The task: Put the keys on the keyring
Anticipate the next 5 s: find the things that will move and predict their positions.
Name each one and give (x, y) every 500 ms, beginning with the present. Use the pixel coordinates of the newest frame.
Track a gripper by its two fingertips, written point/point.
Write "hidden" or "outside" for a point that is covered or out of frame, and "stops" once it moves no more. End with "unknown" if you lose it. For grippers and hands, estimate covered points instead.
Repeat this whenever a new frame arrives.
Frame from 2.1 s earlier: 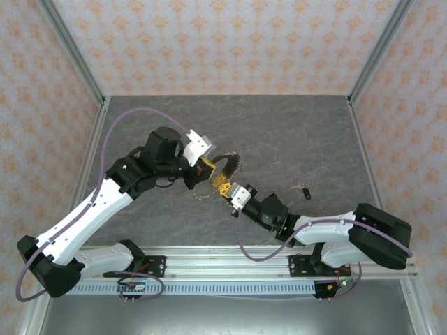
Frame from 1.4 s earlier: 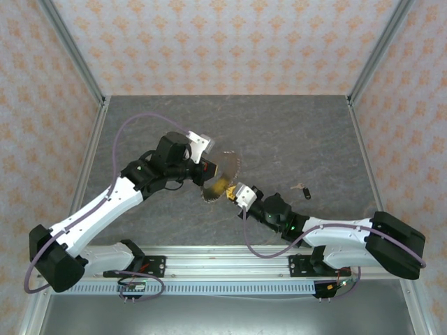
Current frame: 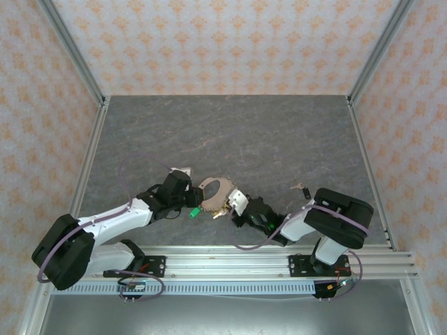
metal keyring plate with small rings: (217, 194) (222, 189) (219, 191) (212, 202) (228, 189) (227, 199) (228, 203) (228, 205) stops
key with green tag: (195, 211) (203, 209) (212, 204) (193, 217) (221, 213) (217, 222) (216, 226) (216, 228) (217, 230) stops
robot's left gripper: (195, 194)/(201, 194) (192, 184)/(200, 184) (193, 169)/(203, 172) (183, 167)/(194, 169) (188, 168)/(200, 172) (203, 173)/(212, 180) (220, 185)/(224, 191) (230, 194)/(232, 198) (234, 197)/(234, 201) stops
robot's right gripper: (227, 202)/(227, 202) (228, 189)/(228, 189) (226, 187)/(226, 187) (221, 208)/(221, 208) (234, 188)/(234, 188) (237, 196)/(237, 196) (235, 198)/(235, 198) (236, 197)/(236, 197) (236, 199)/(236, 199) (237, 199)/(237, 199) (240, 198)/(240, 197)

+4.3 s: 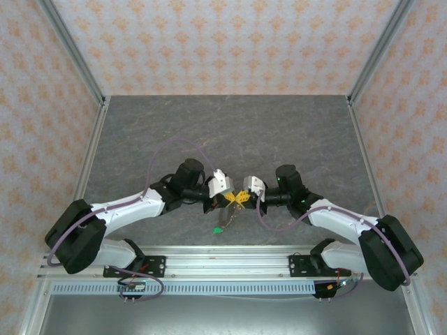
key with green tag: (218, 230) (219, 230) (222, 230) (222, 230) (222, 230) (221, 230) (221, 230) (221, 230) (226, 228) (238, 225) (231, 227)
robot's left gripper: (235, 200)/(235, 200) (235, 199)/(235, 199) (234, 199)/(234, 199) (234, 199)/(234, 199) (234, 198)/(234, 199) (234, 197)/(234, 200) (234, 200)/(234, 202) (234, 201)/(234, 201) (232, 197)/(232, 197) (228, 192)/(228, 192) (225, 195)/(225, 195)
robot's right gripper: (236, 199)/(236, 199) (238, 199)/(239, 198) (240, 197)/(240, 197) (239, 199)/(239, 196) (239, 198)/(239, 198) (238, 199)/(238, 199) (238, 199)/(238, 199) (238, 199)/(238, 199) (252, 182)/(257, 176) (306, 164)/(313, 168) (303, 182)/(310, 185)

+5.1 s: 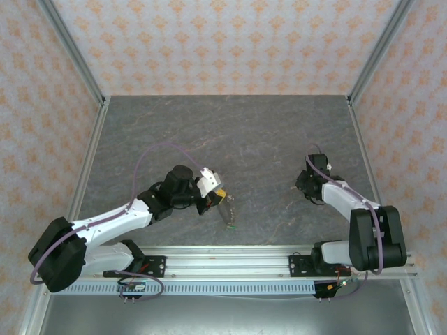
metal keyring plate with small rings: (226, 207) (226, 207) (227, 207) (225, 206) (219, 203) (217, 202) stops
robot's left gripper: (225, 195)/(225, 195) (225, 195)/(225, 195) (225, 196)/(225, 196) (222, 194)/(222, 194) (214, 192)/(214, 192) (211, 191)/(211, 191) stops
robot's right gripper: (303, 182)/(309, 186) (301, 183)/(307, 186) (302, 184)/(304, 186) (302, 186)/(304, 187) (300, 185)/(306, 188) (302, 180)/(308, 183) (299, 176)/(307, 180) (298, 178)/(305, 182) (297, 181)/(303, 184) (296, 186)/(301, 188) (297, 187)/(299, 188)

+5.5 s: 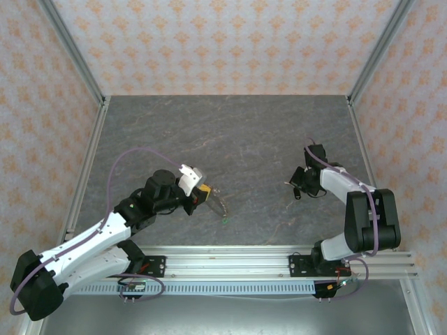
metal keyring plate with small rings: (215, 200) (217, 201) (223, 205) (230, 209) stops
key with green tag: (225, 221) (226, 223) (230, 227) (234, 232) (236, 233) (235, 232) (233, 234) (230, 236) (234, 234) stops
key with black tag: (294, 190) (284, 180) (270, 191) (257, 201) (248, 202) hidden hidden hidden hidden hidden hidden
robot's left gripper: (210, 190)/(210, 190) (212, 191)/(212, 191) (219, 195)/(219, 195) (227, 199)/(227, 199) stops
robot's right gripper: (298, 185)/(298, 185) (282, 171)/(282, 171) (259, 184)/(259, 184) (249, 192)/(249, 192) (238, 195)/(238, 195) (236, 204)/(236, 204) (239, 197)/(239, 197) (239, 195)/(239, 195) (232, 199)/(232, 199) (230, 195)/(230, 195) (232, 192)/(232, 192)

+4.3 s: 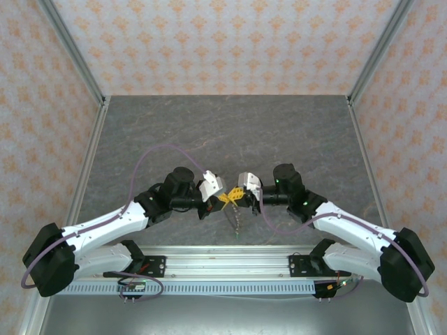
robot's right gripper: (229, 196)/(229, 196) (231, 193)/(231, 193) (233, 193)/(233, 193) (233, 193)/(234, 192) (241, 190)/(243, 184) (237, 201)/(239, 195) (234, 203)/(235, 198) (233, 205)/(234, 199) (232, 202)/(232, 202) stops

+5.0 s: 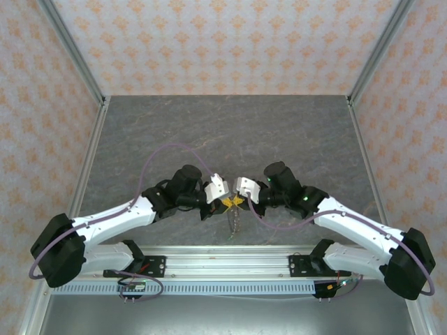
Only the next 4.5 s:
robot's right gripper: (235, 201)/(235, 201) (234, 201)/(234, 201) (235, 200)/(236, 197) (235, 201)/(236, 196) (236, 199)/(236, 198) (235, 199)/(235, 199) (235, 199)/(235, 199) (237, 201)/(238, 198) (240, 201)/(241, 198) (241, 199)/(242, 195)

